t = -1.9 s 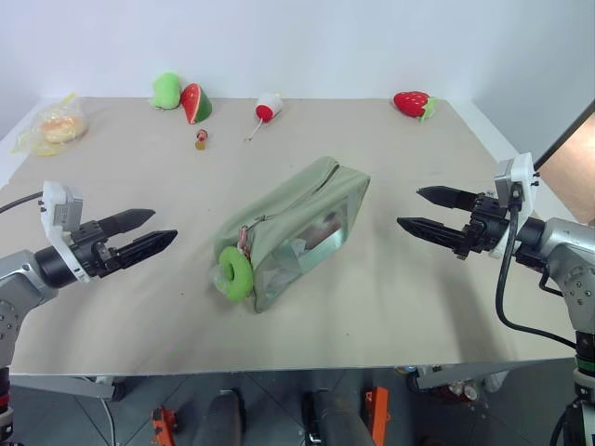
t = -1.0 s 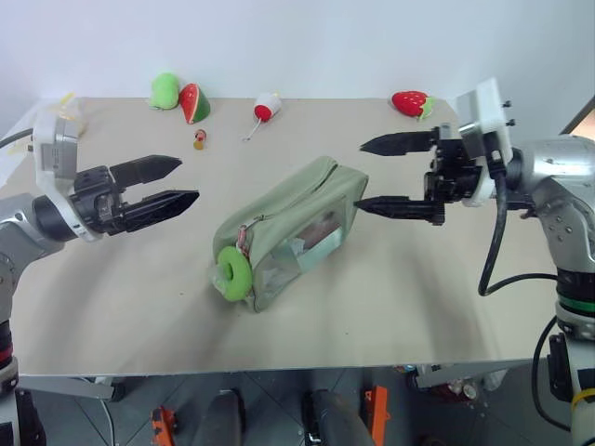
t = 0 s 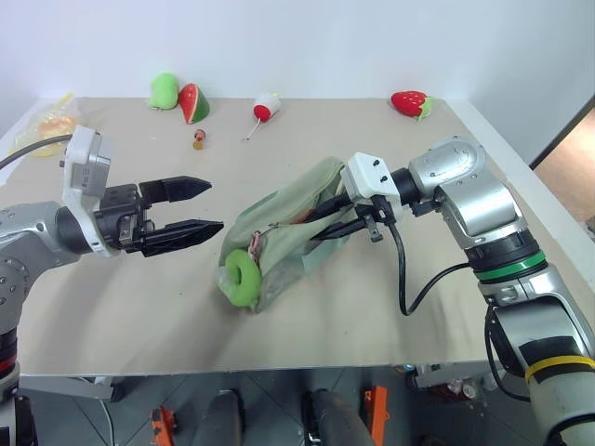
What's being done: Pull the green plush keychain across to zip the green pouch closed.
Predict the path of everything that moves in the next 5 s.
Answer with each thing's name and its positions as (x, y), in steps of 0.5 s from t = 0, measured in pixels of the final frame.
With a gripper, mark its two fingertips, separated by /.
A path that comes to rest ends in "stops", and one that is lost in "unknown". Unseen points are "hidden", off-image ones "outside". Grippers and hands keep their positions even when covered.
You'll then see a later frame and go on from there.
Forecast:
green zippered pouch: (288, 234) (288, 228) (323, 178) (309, 201) stops
green plush keychain: (241, 276) (248, 245) (251, 136) (232, 182) (231, 181) (229, 181) stops
left gripper: (212, 185)/(224, 225) (210, 182)/(222, 222) (203, 184)/(215, 220) (182, 182)/(199, 215) (189, 190)/(206, 220) (197, 199)/(213, 225) (202, 200)/(217, 225) (206, 186)/(220, 213) (206, 176)/(222, 204) (195, 183)/(214, 204) (183, 190)/(207, 203)
right gripper: (302, 221)/(310, 239) (308, 211)/(307, 218) (324, 163)/(321, 167) (305, 195)/(301, 200) (314, 164)/(308, 185) (324, 134)/(314, 170) (338, 123)/(326, 168) (363, 156)/(350, 197) (376, 179)/(363, 214) (372, 187)/(363, 206) (368, 194)/(363, 198)

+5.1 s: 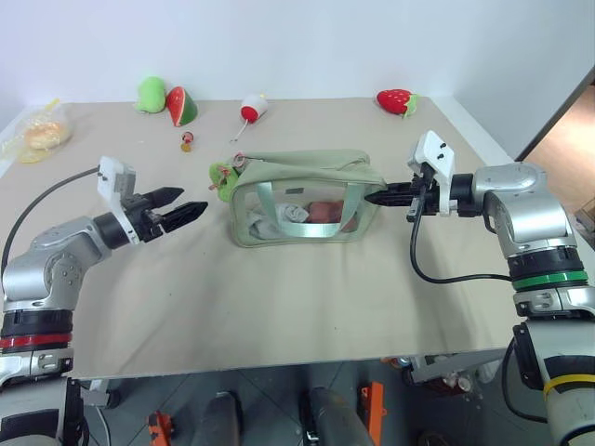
green plush keychain: (225, 179) (224, 177) (222, 175) (221, 174) (224, 173) (228, 170) (236, 150) (245, 129) (272, 124) (301, 154) (300, 155)
left gripper: (184, 190)/(208, 203) (196, 181)/(212, 191) (208, 173)/(216, 179) (218, 165)/(219, 168) (218, 172)/(228, 177) (220, 172)/(236, 180) (229, 147)/(240, 153) (238, 122)/(245, 127) (263, 106)/(269, 114) (271, 107)/(286, 130) (249, 135)/(264, 155)

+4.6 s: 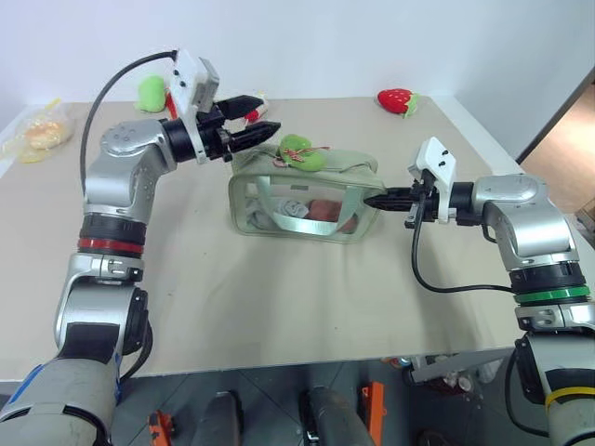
green zippered pouch: (305, 194) (305, 194) (305, 194) (306, 194) (305, 200) (306, 206) stops
green plush keychain: (301, 154) (300, 155) (300, 156) (302, 154) (301, 160) (301, 168) (302, 172) (300, 173) (290, 173) (289, 170) (325, 153)
left gripper: (264, 100)/(282, 124) (245, 144)/(259, 162) (231, 179)/(241, 192) (238, 179)/(243, 184) (240, 190)/(243, 194) (241, 203)/(244, 206) stops
right gripper: (367, 197)/(363, 201) (367, 198)/(362, 202) (367, 199)/(362, 203) (369, 200)/(364, 203) (367, 177)/(361, 190) (364, 139)/(354, 166) (348, 138)/(341, 174) (328, 150)/(329, 187) (305, 161)/(310, 187) (311, 167)/(312, 172) (349, 144)/(349, 150)

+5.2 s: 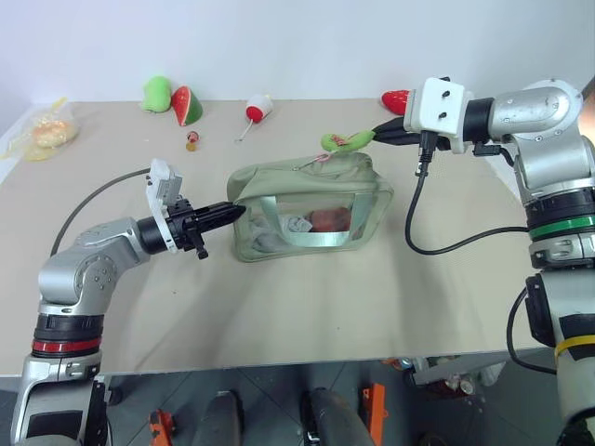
green plush keychain: (346, 142) (361, 157) (377, 172) (377, 173) (376, 172) (374, 173) (383, 175) (398, 177) hidden hidden (372, 216)
left gripper: (244, 206)/(246, 209) (242, 206)/(245, 209) (240, 205)/(243, 208) (240, 206)/(243, 209) (240, 206)/(243, 209) (238, 207)/(241, 210) (238, 207)/(241, 210) (241, 207)/(244, 210) (237, 203)/(242, 208) (232, 198)/(241, 206) (220, 196)/(237, 210)
right gripper: (371, 131)/(371, 138) (409, 172)/(408, 182) (446, 214)/(444, 226) (414, 170)/(406, 198) (383, 154)/(381, 180) (372, 164)/(373, 176) (380, 169)/(382, 175) (399, 168)/(398, 177) (391, 186)/(386, 197) (397, 185)/(385, 202) (406, 191)/(391, 213)

